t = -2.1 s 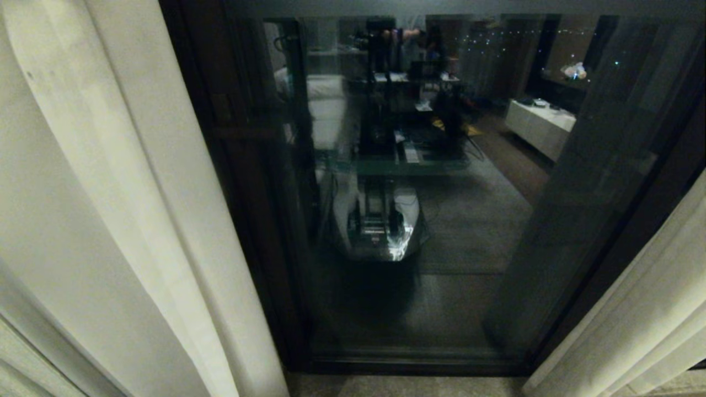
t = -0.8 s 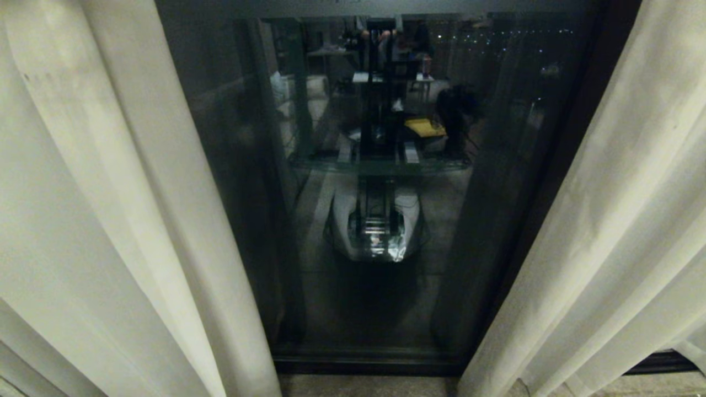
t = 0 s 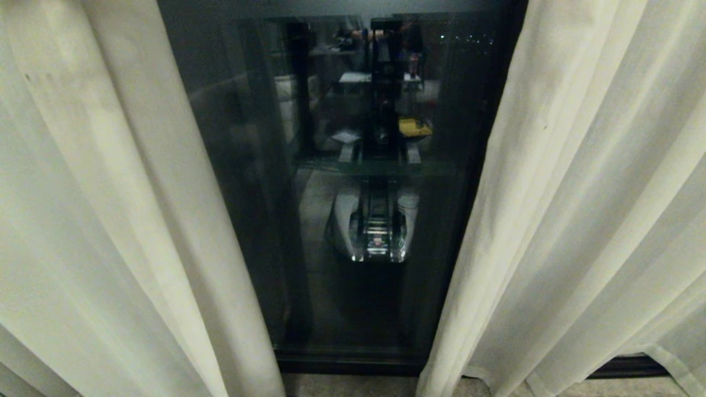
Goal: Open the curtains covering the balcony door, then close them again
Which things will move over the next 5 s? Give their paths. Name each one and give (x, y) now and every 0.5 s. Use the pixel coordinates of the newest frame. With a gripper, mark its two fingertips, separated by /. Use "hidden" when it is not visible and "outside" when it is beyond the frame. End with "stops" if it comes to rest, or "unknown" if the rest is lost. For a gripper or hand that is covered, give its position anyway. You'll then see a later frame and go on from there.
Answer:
white sheer curtain panel: (111, 217) (112, 217) (113, 217) (111, 218) (109, 218) (101, 223) (101, 227) (101, 231) (99, 235) (91, 246) (81, 251)
white sheer curtain panel: (585, 206) (560, 197) (532, 191) (500, 188) (467, 186) (447, 183) (446, 181) (445, 179) (441, 179) (426, 178) (414, 179)

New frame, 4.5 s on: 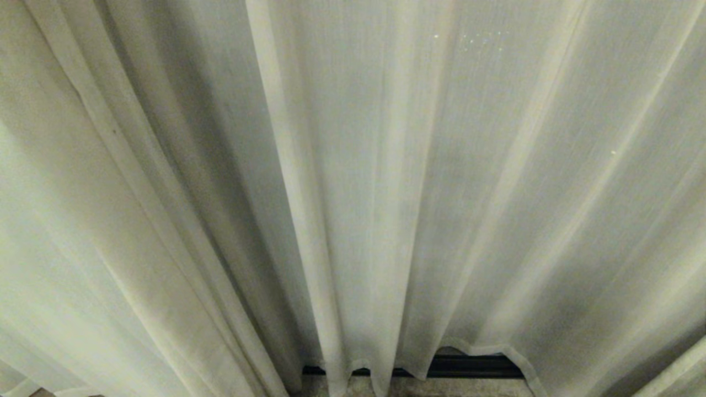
white sheer curtain panel: (90, 247) (81, 251) (87, 245) (117, 223) (143, 209) (151, 211) (138, 217) (118, 222) (105, 226) (98, 229) (84, 249)
white sheer curtain panel: (425, 178) (413, 179) (421, 180) (458, 181) (490, 183) (497, 182) (483, 180) (464, 179) (449, 178) (439, 178) (420, 176)

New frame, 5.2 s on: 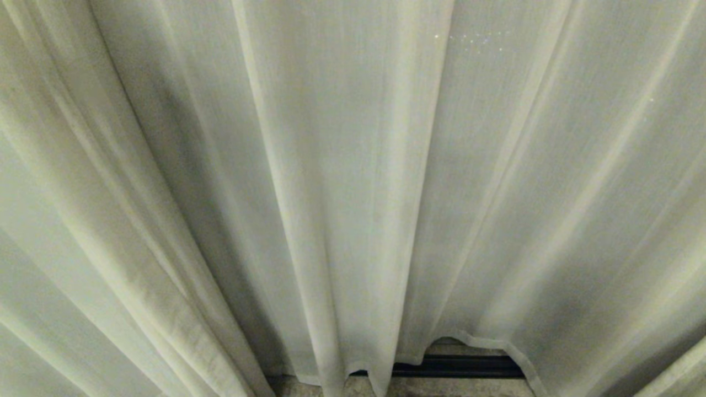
white sheer curtain panel: (79, 258) (63, 287) (57, 301) (55, 309) (58, 301) (62, 289) (64, 285) (62, 292) (59, 299) stops
white sheer curtain panel: (411, 176) (390, 180) (383, 180) (378, 181) (382, 181) (388, 180) (390, 180) (387, 180) stops
left gripper: outside outside outside outside (21, 211)/(24, 218) (41, 284)/(44, 292) (65, 364)/(69, 373) outside outside outside outside

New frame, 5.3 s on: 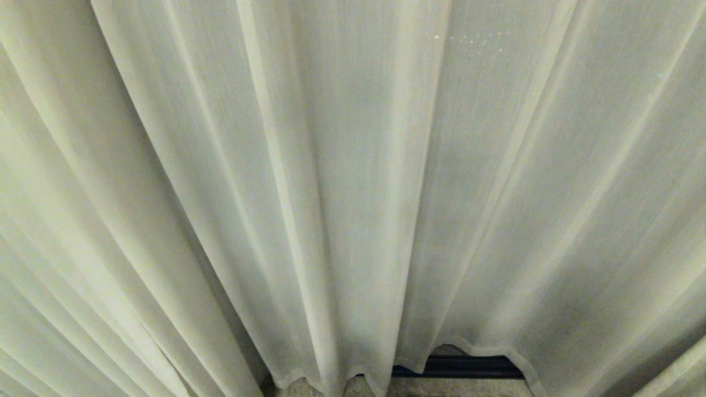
white sheer curtain panel: (60, 298) (61, 295) (61, 295) (60, 297) (59, 299) (61, 296) (76, 260) (104, 239) (131, 219) (160, 203) (194, 197)
white sheer curtain panel: (384, 181) (385, 181) (385, 181) (385, 181) (383, 181) (385, 181) (412, 182) (445, 184) (477, 186) (511, 187) (549, 186)

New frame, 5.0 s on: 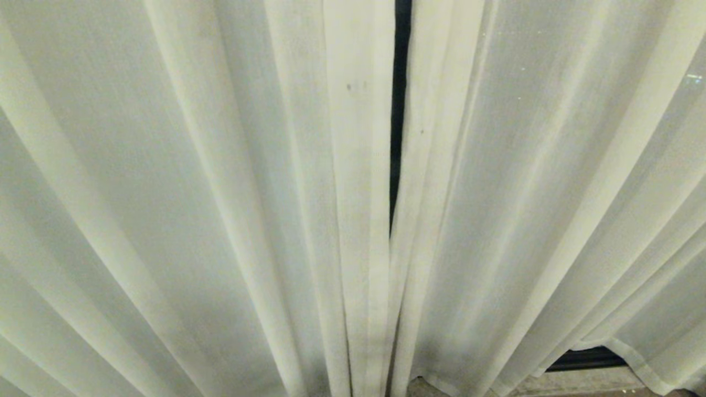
white sheer curtain panel: (194, 197) (234, 190) (271, 184) (302, 183) (325, 188) (335, 190) stops
white sheer curtain panel: (549, 186) (584, 200) (617, 222) (646, 261) (660, 309) (668, 331) stops

